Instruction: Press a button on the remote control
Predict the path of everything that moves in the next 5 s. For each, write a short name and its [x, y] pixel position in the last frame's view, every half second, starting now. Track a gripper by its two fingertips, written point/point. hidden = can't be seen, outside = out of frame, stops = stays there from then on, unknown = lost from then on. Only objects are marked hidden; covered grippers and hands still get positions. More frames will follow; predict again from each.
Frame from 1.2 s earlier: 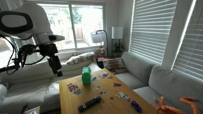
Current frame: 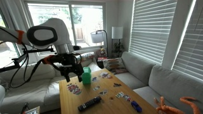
gripper: [81, 81]/[70, 82] [91, 84]/[78, 87] [94, 88]/[81, 92] [92, 91]/[81, 95] [90, 96]/[85, 97] [88, 97]/[88, 97] [88, 97]/[88, 97] [88, 99]/[88, 99] [89, 99]/[88, 99] [91, 99]/[90, 99] [91, 99]/[91, 99]

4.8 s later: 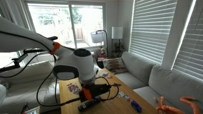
gripper: [91, 99]/[91, 99] [91, 99]/[91, 99] [91, 100]/[91, 100] [91, 100]/[91, 100] [91, 100]/[91, 100] [91, 100]/[91, 100] [92, 99]/[92, 100] [93, 99]/[91, 100] [96, 94]/[87, 97] [96, 87]/[83, 89] [91, 87]/[79, 83]

